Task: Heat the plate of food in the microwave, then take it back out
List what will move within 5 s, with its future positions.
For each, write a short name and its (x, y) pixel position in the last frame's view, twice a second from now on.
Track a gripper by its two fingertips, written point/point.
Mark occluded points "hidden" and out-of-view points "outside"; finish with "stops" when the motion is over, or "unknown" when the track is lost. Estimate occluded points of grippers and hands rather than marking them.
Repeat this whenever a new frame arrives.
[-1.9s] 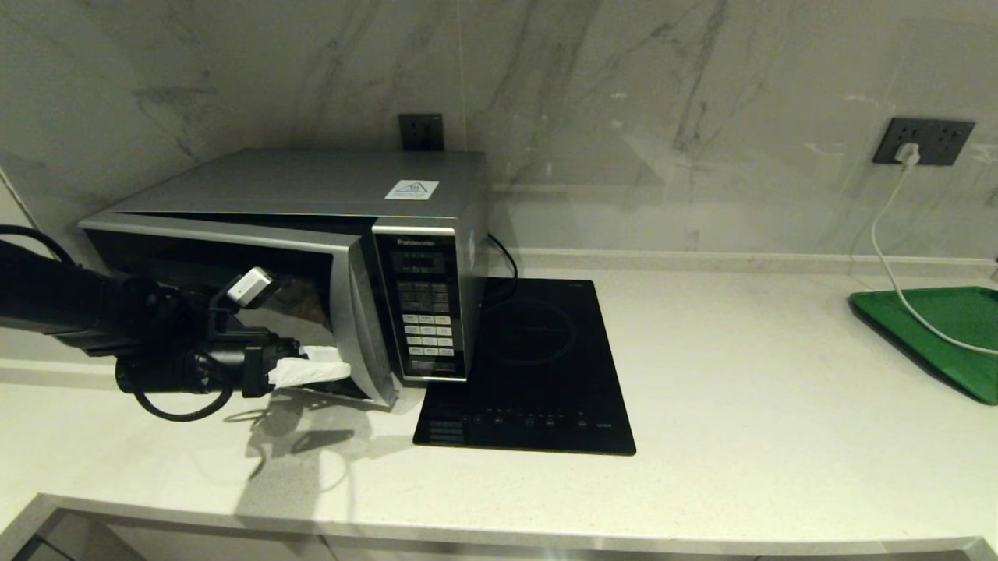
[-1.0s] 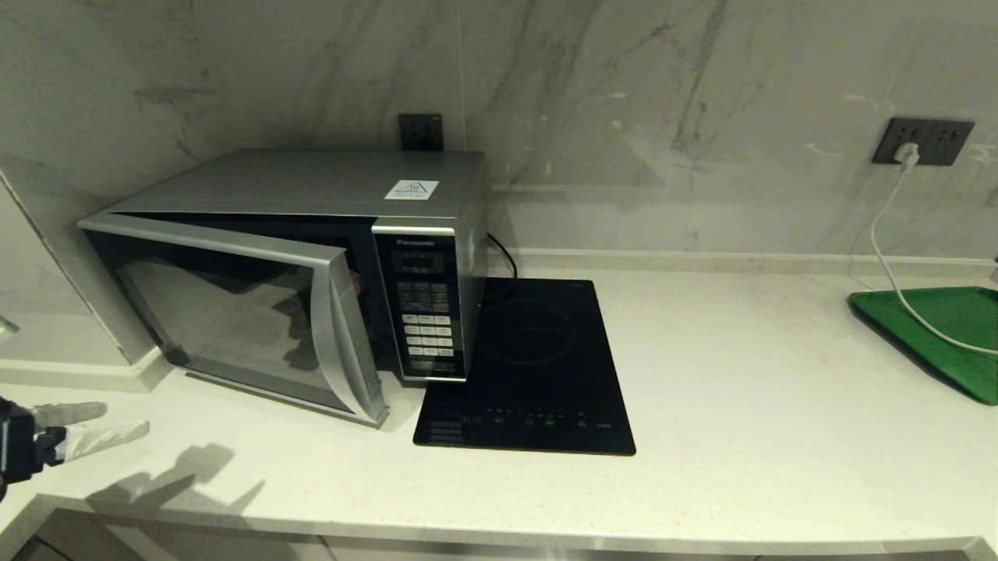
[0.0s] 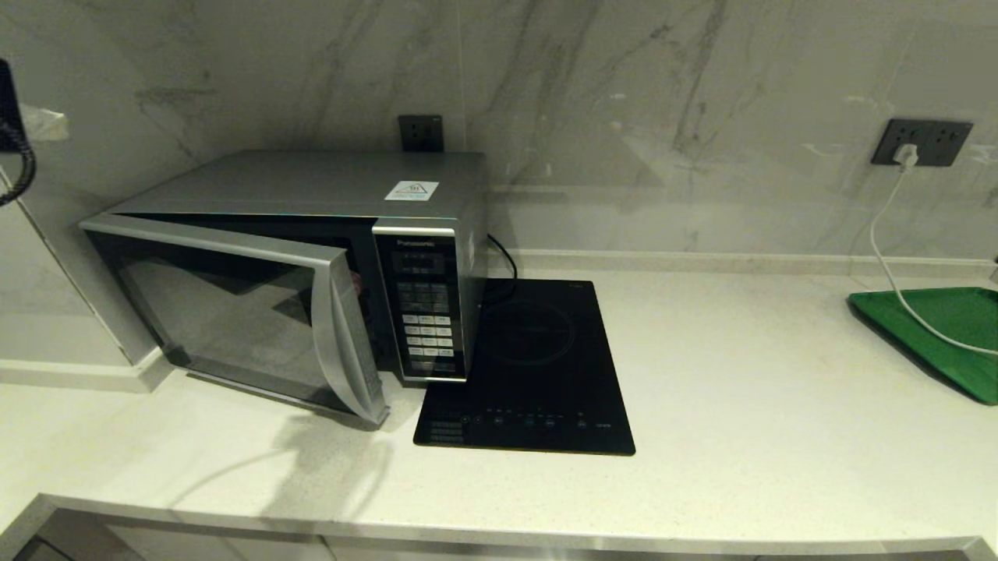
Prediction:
silver microwave door: (237, 316) (237, 316) (237, 316) (237, 316) (176, 336) (100, 361) (45, 380) (50, 383) (56, 386) (55, 386) (44, 379)
robot's left gripper: (71, 116)/(74, 116) (222, 185)/(225, 185) (296, 205)/(299, 205) (320, 230)/(322, 230) (283, 275)/(285, 275) (148, 271)/(151, 271) (127, 320)/(131, 320) (50, 365)/(53, 364) outside/(1, 348) outside outside

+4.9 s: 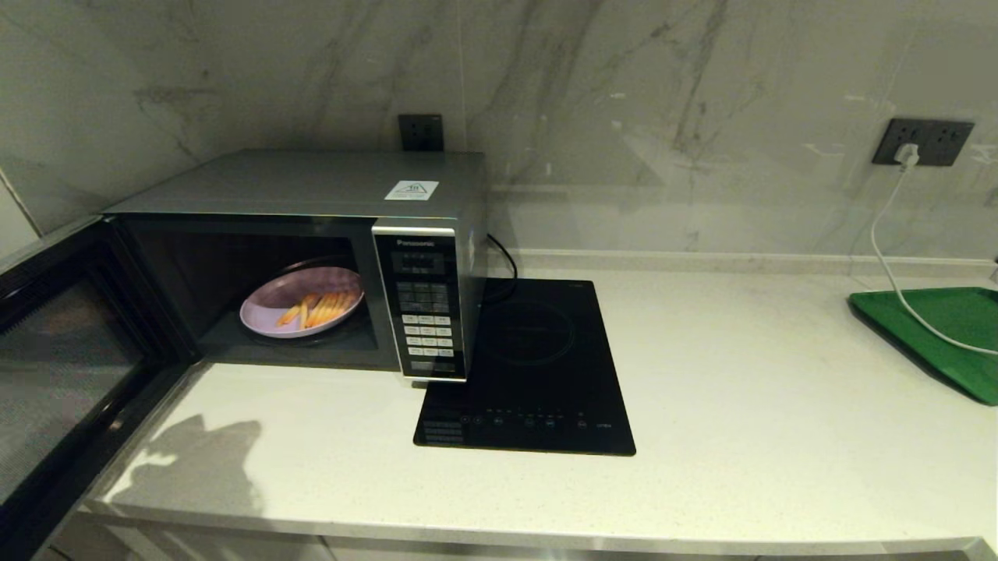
robot's left gripper: outside outside outside (8, 360)/(12, 359) (170, 363)/(184, 351) (225, 363)/(257, 316) (258, 367)/(288, 313) (260, 379)/(292, 322) (259, 384)/(293, 326) (268, 369)/(285, 340) (277, 352)/(278, 351)

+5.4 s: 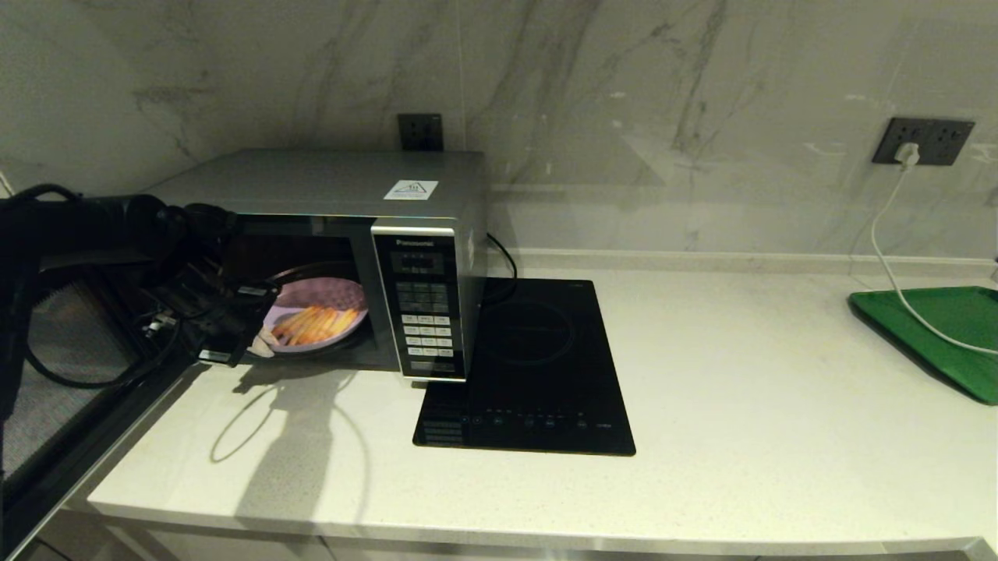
purple plate of fries: (313, 313) (302, 304) (287, 308) (260, 324) (253, 347) (270, 405) (326, 472) (420, 475) (502, 468) (521, 455) (542, 443)
robot's left gripper: (275, 346)/(276, 344) (266, 336)/(267, 334) (249, 339)/(250, 337) (213, 356)/(215, 354) (190, 379)/(192, 377) (189, 439)/(191, 437) (233, 502)/(236, 500) (327, 493)/(330, 492) (423, 483)/(426, 482) (454, 471)/(457, 469) (474, 458)/(476, 456)

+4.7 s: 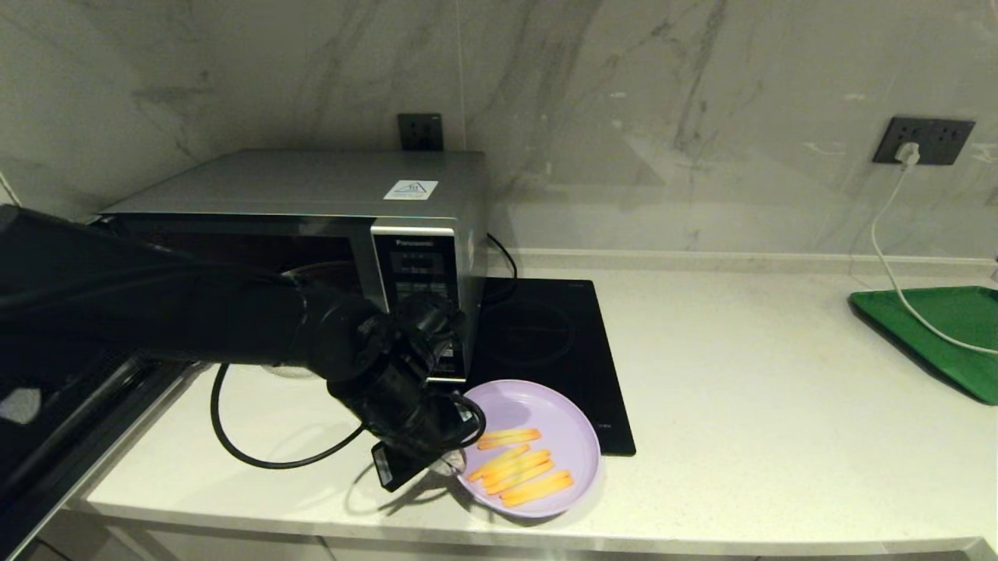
purple plate of fries: (526, 449) (554, 438) (563, 439) stops
robot's left gripper: (459, 464)/(461, 462) (490, 454)/(492, 452) (500, 457)/(501, 455) (503, 454)/(505, 452) (489, 465)/(520, 440) (475, 445)/(517, 409) (292, 358)/(294, 356) outside outside outside outside

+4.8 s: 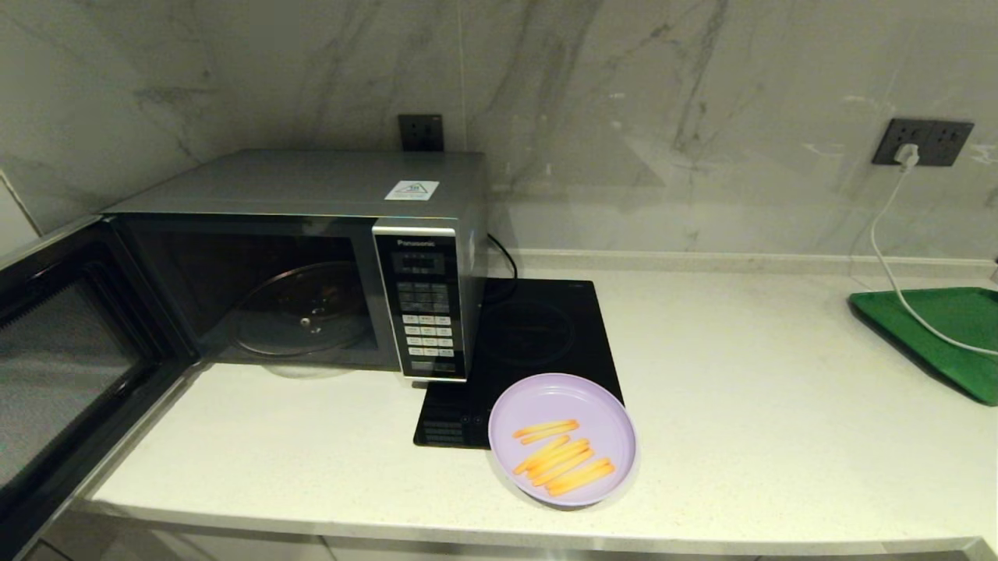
silver microwave door: (41, 377) (53, 384) (103, 399) (213, 343) (251, 305) stops
robot's left gripper: outside outside (1, 397)/(4, 395) (166, 383)/(169, 381) (191, 350)/(194, 349) (262, 305)/(264, 304) (316, 292)/(318, 291) (337, 269)/(338, 268) (346, 255)/(348, 255) (260, 341)/(263, 340) outside

